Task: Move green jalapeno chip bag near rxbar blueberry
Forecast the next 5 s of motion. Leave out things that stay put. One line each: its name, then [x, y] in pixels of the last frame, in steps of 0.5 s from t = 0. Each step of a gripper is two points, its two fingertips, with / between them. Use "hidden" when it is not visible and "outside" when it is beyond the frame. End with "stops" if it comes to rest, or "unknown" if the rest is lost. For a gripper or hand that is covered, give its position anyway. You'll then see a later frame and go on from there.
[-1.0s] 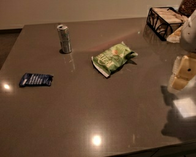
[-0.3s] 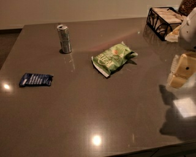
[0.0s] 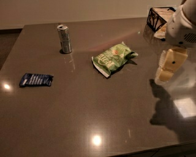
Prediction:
green jalapeno chip bag: [113, 59] [113, 59] [113, 59] [113, 59] [113, 59] [111, 59] [107, 59] [93, 64] [79, 70] [68, 76] [60, 78]
robot gripper with tan fingers: [159, 82]/[155, 36] [142, 72]/[138, 31] [126, 66]/[123, 31] [123, 66]/[119, 37] [121, 66]/[118, 42] [117, 63]/[115, 51] [112, 60]/[111, 53] [99, 65]/[98, 57] [87, 69]/[86, 62] [75, 76]/[74, 68] [67, 77]/[67, 69]

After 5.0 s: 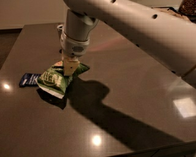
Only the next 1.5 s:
robot gripper with tan fingers: [67, 77]/[67, 69] [67, 76]/[67, 68] [70, 81]/[64, 59] [72, 86]/[61, 50]

